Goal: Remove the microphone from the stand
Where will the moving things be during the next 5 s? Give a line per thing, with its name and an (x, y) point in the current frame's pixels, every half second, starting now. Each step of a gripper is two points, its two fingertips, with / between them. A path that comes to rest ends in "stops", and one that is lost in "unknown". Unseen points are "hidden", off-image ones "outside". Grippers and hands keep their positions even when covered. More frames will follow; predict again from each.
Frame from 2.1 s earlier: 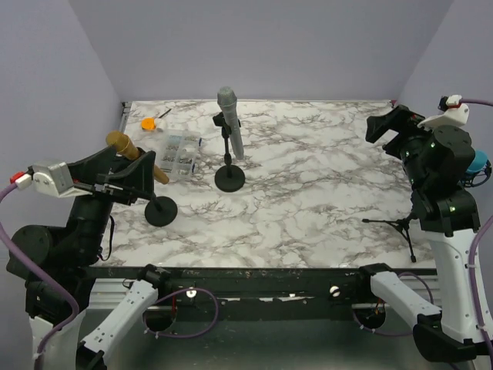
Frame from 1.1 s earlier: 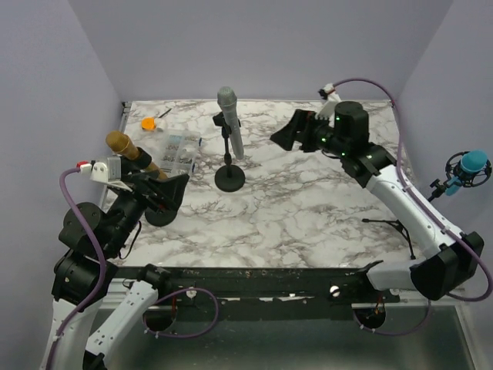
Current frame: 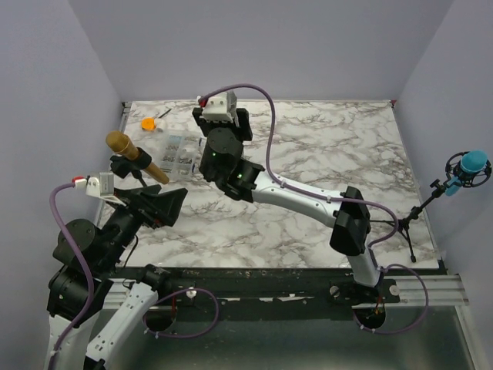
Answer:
silver microphone: hidden hidden (234, 121) (217, 122) (218, 117) (223, 112) (217, 114) (221, 117) (228, 126) (243, 149) (245, 154)
black round-base stand with spring clip: hidden (228, 157) (226, 161) (216, 165) (217, 163) (218, 161) (216, 163) (219, 167) (224, 177) (235, 200) (237, 203)
robot's left gripper: (161, 185)/(186, 188) (161, 188)/(185, 191) (173, 184)/(196, 189) (186, 177)/(209, 185) (185, 177)/(208, 185) (183, 178)/(207, 186) (181, 179)/(205, 187) (178, 183)/(202, 190) (179, 184)/(203, 191) (197, 183)/(218, 191) (219, 176)/(238, 190)
robot's right gripper: (218, 111)/(245, 111) (223, 104)/(235, 103) (226, 119)/(235, 113) (226, 132)/(226, 132) (221, 125)/(245, 111) (210, 125)/(237, 111) (206, 109)/(232, 100) (206, 110)/(219, 105) (219, 120)/(229, 115) (236, 150)/(244, 143) (236, 152)/(244, 146)

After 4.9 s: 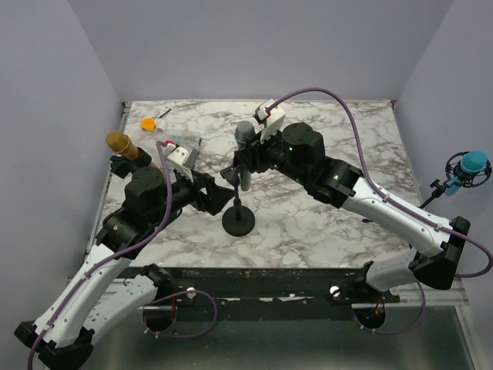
silver microphone: (245, 154) (245, 154) (245, 155) (244, 155) (244, 155) (246, 156) (253, 151) (290, 161) (303, 201) (307, 187) (303, 145)
robot's left gripper: (215, 179)/(234, 191) (224, 174)/(239, 186) (229, 167)/(240, 175) (228, 169)/(239, 178) (229, 171)/(238, 178) (229, 172)/(238, 178) (231, 173)/(240, 180) (220, 177)/(243, 193) (195, 182)/(222, 195) (189, 191)/(215, 206) (190, 195)/(214, 212)
robot's right gripper: (236, 152)/(245, 146) (235, 152)/(244, 146) (235, 152)/(244, 146) (235, 152)/(243, 146) (235, 153)/(243, 147) (240, 151)/(249, 146) (245, 147)/(254, 142) (290, 152)/(301, 150) (300, 191)/(310, 190) (304, 168)/(313, 168) (298, 134)/(306, 134)

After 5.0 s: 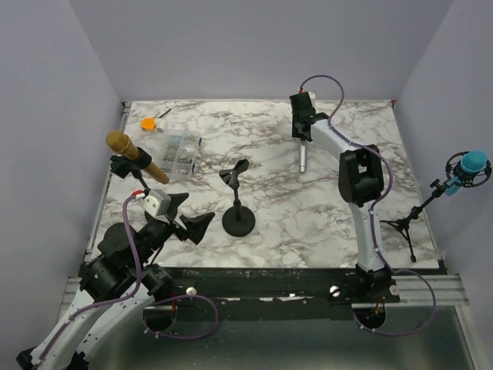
silver microphone: (303, 145) (297, 137) stops
robot's left gripper: (190, 194)/(214, 212) (192, 195)/(216, 213) (195, 194)/(218, 213) (196, 194)/(220, 212) (200, 194)/(223, 212) (183, 179)/(211, 192) (203, 177)/(228, 186) (203, 182)/(227, 190) (203, 186)/(227, 193) stops
robot's right gripper: (298, 134)/(306, 134) (292, 131)/(300, 130) (285, 127)/(306, 126) (298, 131)/(323, 135) (278, 212)/(303, 211) (273, 196)/(297, 194) (256, 178)/(269, 176) (237, 168)/(246, 173) (232, 171)/(240, 175) (230, 173)/(236, 176) (232, 190)/(239, 194)

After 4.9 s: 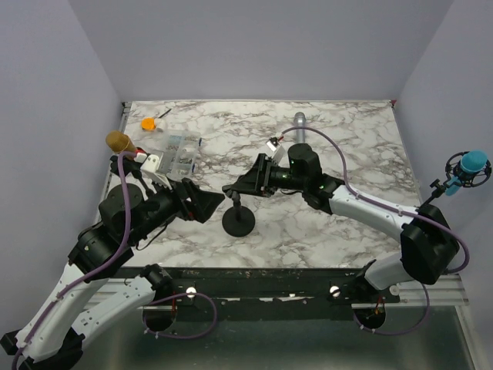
gold microphone: (136, 156) (136, 156) (136, 156) (136, 156) (136, 156) (136, 156) (136, 156) (143, 155) (170, 152) (184, 149) (188, 149)
black round-base stand with ring holder: (147, 190) (147, 190) (147, 190) (147, 190) (147, 190) (147, 190) (147, 190) (156, 188) (180, 186) (192, 182) (193, 181)
robot's left gripper: (200, 186)/(224, 194) (199, 188)/(223, 196) (188, 185)/(214, 193) (155, 173)/(187, 180) (120, 161)/(159, 154) (111, 155)/(143, 139) (112, 150)/(133, 136) (123, 146)/(139, 137) (156, 139)/(172, 132) (167, 139)/(183, 131) (159, 141)/(189, 125)
robot's right gripper: (232, 188)/(239, 191) (230, 189)/(243, 194) (248, 174)/(268, 174) (271, 176)/(295, 175) (275, 176)/(300, 176) (278, 176)/(302, 175) (278, 176)/(302, 175) (277, 176)/(302, 176) (277, 176)/(302, 176) (278, 177)/(302, 177) (271, 169)/(296, 166)

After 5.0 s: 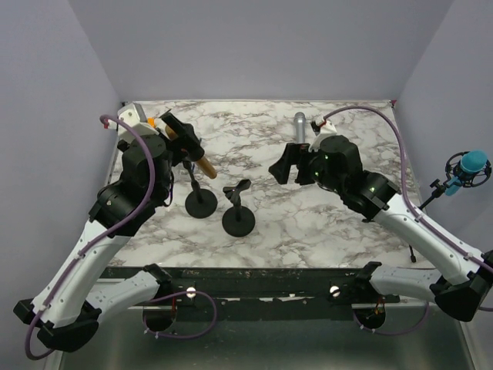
gold microphone: (188, 149) (190, 148) (190, 148) hidden hidden (193, 140) (193, 140) (194, 140) (194, 140) (193, 140) (196, 143)
robot's left gripper: (159, 141)/(189, 125) (118, 161)/(149, 151) (114, 197)/(143, 188) (128, 199)/(156, 191) (152, 200)/(177, 197) (174, 180)/(203, 192) (166, 164)/(193, 176) (174, 155)/(196, 172) (173, 149)/(196, 165) (174, 146)/(193, 158) (182, 152)/(187, 155)
robot's right gripper: (270, 168)/(296, 165) (209, 153)/(241, 144) (165, 155)/(200, 141) (166, 144)/(193, 132) (174, 136)/(189, 127) (175, 136)/(186, 124) (178, 137)/(188, 124) (178, 139)/(187, 126) stops

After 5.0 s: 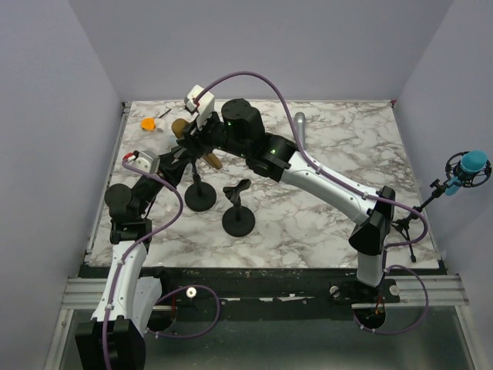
gold microphone: (196, 143) (198, 124) (267, 92) (297, 125) (289, 140) (282, 142) stops
robot's left gripper: (182, 152)/(187, 155) (182, 150)/(189, 155) (180, 150)/(188, 155) (175, 151)/(188, 158) (172, 152)/(191, 160) (166, 150)/(192, 160) (169, 151)/(196, 161) (169, 152)/(197, 163) (163, 155)/(192, 164) (167, 165)/(187, 156) (176, 166)/(180, 148)
robot's right gripper: (177, 141)/(186, 128) (184, 111)/(198, 103) (258, 75)/(277, 73) (289, 103)/(302, 103) (277, 121)/(288, 121) (275, 127)/(286, 129) (272, 126)/(282, 128) (266, 124)/(286, 127) (273, 96)/(298, 100) (287, 155)/(311, 158) (292, 165)/(314, 167)

